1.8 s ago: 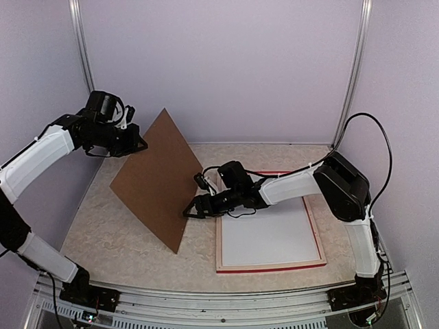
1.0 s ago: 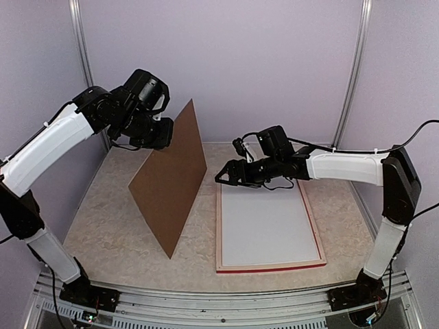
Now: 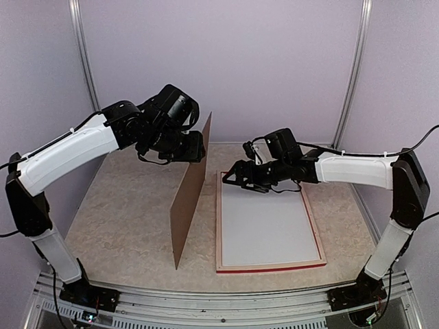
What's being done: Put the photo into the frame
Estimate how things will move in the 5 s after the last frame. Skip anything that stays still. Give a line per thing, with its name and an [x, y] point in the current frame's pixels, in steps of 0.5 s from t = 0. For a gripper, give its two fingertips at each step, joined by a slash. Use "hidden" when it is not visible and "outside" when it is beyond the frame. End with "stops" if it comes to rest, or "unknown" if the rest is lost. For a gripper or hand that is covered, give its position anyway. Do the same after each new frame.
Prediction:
brown backing board: [191, 187] [206, 199] [198, 224] [198, 225] [198, 225] [196, 224] [195, 224] [200, 218] [243, 204] [270, 209] [266, 210]
robot's left gripper: [191, 155]/[205, 154] [204, 153]/[221, 151] [203, 149]/[219, 147] [167, 177]/[184, 174] [142, 205]/[161, 198] [151, 214]/[167, 206] [153, 215]/[165, 208] [151, 218]/[163, 210] [154, 196]/[169, 188] [165, 198]/[182, 192] [176, 203]/[194, 199]
robot's right gripper: [224, 180]/[242, 186] [229, 154]/[244, 167] [232, 156]/[243, 168] [235, 189]/[250, 197] [233, 209]/[246, 215] [230, 211]/[240, 216] [231, 211]/[235, 214] [233, 201]/[233, 201] [284, 176]/[284, 176] [308, 182]/[308, 182] [302, 184]/[302, 184]

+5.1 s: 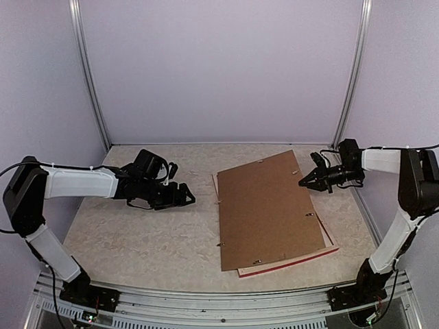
brown backing board: [265, 210] [265, 206] [267, 208] [265, 210] [261, 211] [254, 214] [250, 216] [247, 217] stops
red-edged wooden picture frame: [269, 215] [269, 215] [269, 215] [266, 216] [262, 218] [256, 221] [251, 222] [248, 223] stops
robot's left gripper: [176, 204]/[195, 201] [197, 213]/[216, 209] [213, 218]/[229, 213] [219, 221]/[234, 216] [220, 224]/[231, 220] [200, 228]/[209, 226] [197, 230]/[205, 228] [191, 230]/[204, 229] [189, 229]/[205, 227] [192, 228]/[206, 226] [196, 230]/[207, 228]
robot's right gripper: [301, 184]/[301, 184] [302, 185]/[302, 185] [306, 190]/[310, 194] [312, 192]/[326, 199] [300, 207]/[315, 213] [284, 221]/[302, 226] [282, 218]/[300, 224] [281, 204]/[297, 209] [274, 217]/[291, 222] [278, 225]/[294, 229] [276, 227]/[292, 231]

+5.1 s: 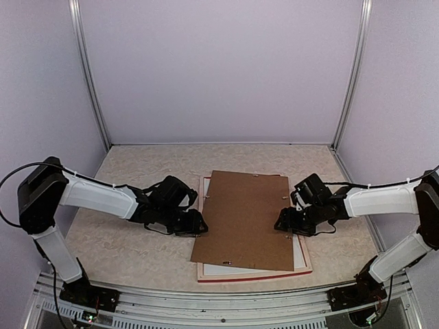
robot's left gripper: [197, 231]/[207, 230] [199, 234]/[206, 233] [200, 239]/[207, 238] [203, 245]/[210, 245] [203, 246]/[210, 245] [203, 246]/[210, 246] [204, 245]/[211, 245] [205, 244]/[213, 244] [206, 243]/[213, 243] stops

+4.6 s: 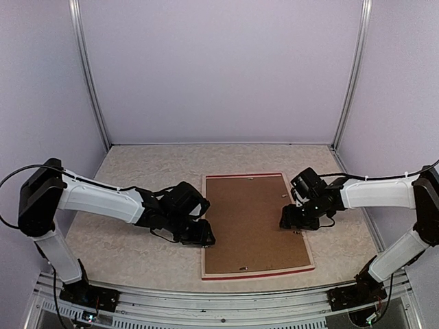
robot's left gripper: [206, 242]/[215, 242] [206, 240]/[216, 240] [205, 235]/[220, 236] [199, 227]/[223, 228] [193, 256]/[218, 269] [196, 263]/[220, 278] [200, 262]/[221, 274] [199, 260]/[221, 271] [183, 228]/[209, 230] [181, 211]/[199, 209] [186, 230]/[205, 232]
robot's right gripper: [280, 225]/[297, 226] [277, 223]/[296, 223] [276, 217]/[298, 217] [280, 222]/[303, 222] [286, 246]/[314, 244] [292, 261]/[319, 259] [292, 261]/[318, 260] [291, 256]/[317, 256] [291, 223]/[317, 227] [286, 209]/[309, 211] [281, 208]/[303, 210]

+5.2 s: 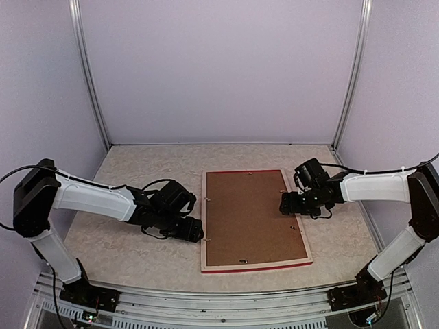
robot's left gripper: [184, 233]/[203, 236] [185, 235]/[204, 239] [188, 237]/[207, 241] [186, 239]/[205, 244] [191, 237]/[209, 241] [195, 233]/[209, 236] [197, 228]/[211, 231] [188, 198]/[205, 198] [191, 199]/[207, 200] [191, 198]/[206, 198] [195, 196]/[210, 197]
robot's right gripper: [281, 208]/[302, 210] [282, 214]/[304, 215] [282, 216]/[304, 217] [282, 217]/[303, 219] [282, 218]/[304, 220] [283, 220]/[304, 221] [284, 220]/[305, 222] [283, 217]/[304, 218] stops

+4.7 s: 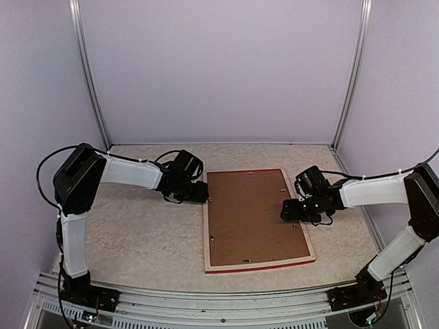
brown backing board: [252, 215] [252, 215] [252, 215] [249, 215] [246, 216] [246, 216] [245, 215] [243, 215] stops
red-edged wooden picture frame: [252, 216] [252, 216] [252, 216] [249, 216] [246, 217] [246, 217] [245, 217] [243, 216] stops
robot's left gripper: [193, 196]/[208, 197] [195, 195]/[210, 196] [195, 202]/[209, 202] [201, 214]/[209, 214] [197, 213]/[204, 213] [196, 213]/[203, 213] [196, 214]/[203, 214] [194, 214]/[201, 215] stops
robot's right gripper: [282, 215]/[303, 216] [283, 215]/[304, 216] [286, 216]/[305, 217] [286, 219]/[297, 220] [280, 225]/[298, 226] [284, 235]/[300, 235] [285, 233]/[297, 233] [287, 230]/[294, 231] [287, 228]/[294, 229] [285, 226]/[294, 229] [286, 223]/[293, 226]

